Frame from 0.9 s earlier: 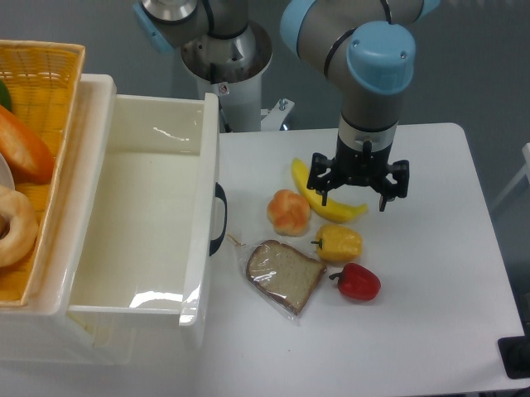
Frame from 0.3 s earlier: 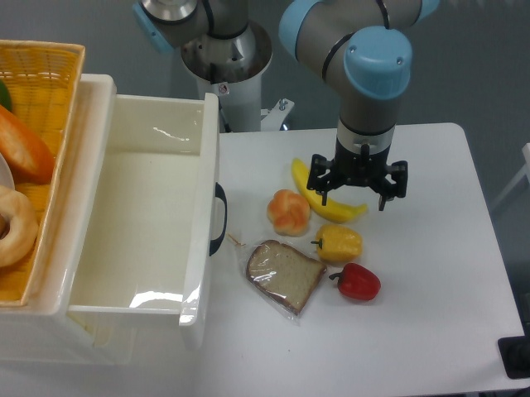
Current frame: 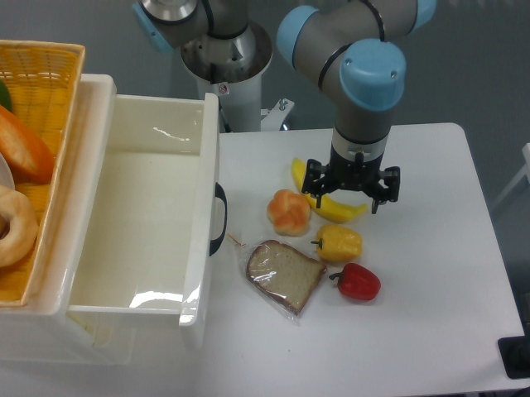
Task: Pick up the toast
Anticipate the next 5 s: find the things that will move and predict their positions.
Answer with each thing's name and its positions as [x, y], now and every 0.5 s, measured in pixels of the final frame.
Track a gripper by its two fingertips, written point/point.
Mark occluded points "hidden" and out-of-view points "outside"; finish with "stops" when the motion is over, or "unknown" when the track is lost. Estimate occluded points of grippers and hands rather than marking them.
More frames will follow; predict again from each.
gripper: [371, 209]/[321, 204] [345, 229]/[297, 223] [335, 250]/[290, 253] [320, 267]/[276, 270] [313, 271]/[270, 274] [306, 272]/[264, 275] [305, 272]/[263, 275] [302, 275]/[260, 278] [301, 279]/[259, 282] [304, 281]/[261, 285] [317, 292]/[272, 296]

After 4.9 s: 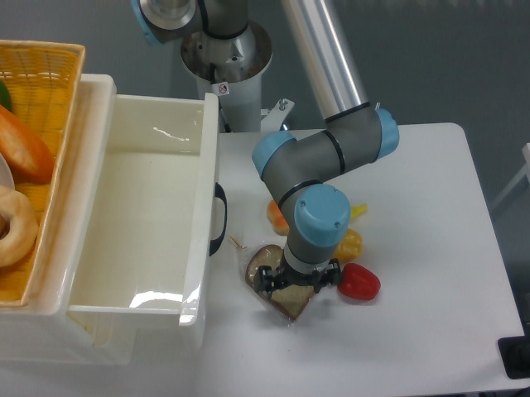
toast slice in clear plastic bag: [284, 280] [284, 280] [284, 280] [284, 280] [284, 280] [284, 280] [283, 279] [283, 277] [283, 275] [285, 268] [292, 252]
gripper: [315, 288]/[270, 292] [324, 309]/[279, 313] [322, 310]/[278, 313] [321, 311]/[277, 314] [319, 312]/[275, 315] [318, 312]/[275, 315] [308, 314]/[278, 316] [301, 314]/[284, 315] [292, 314]/[292, 314] [296, 308]/[296, 308] [304, 290]/[304, 290]

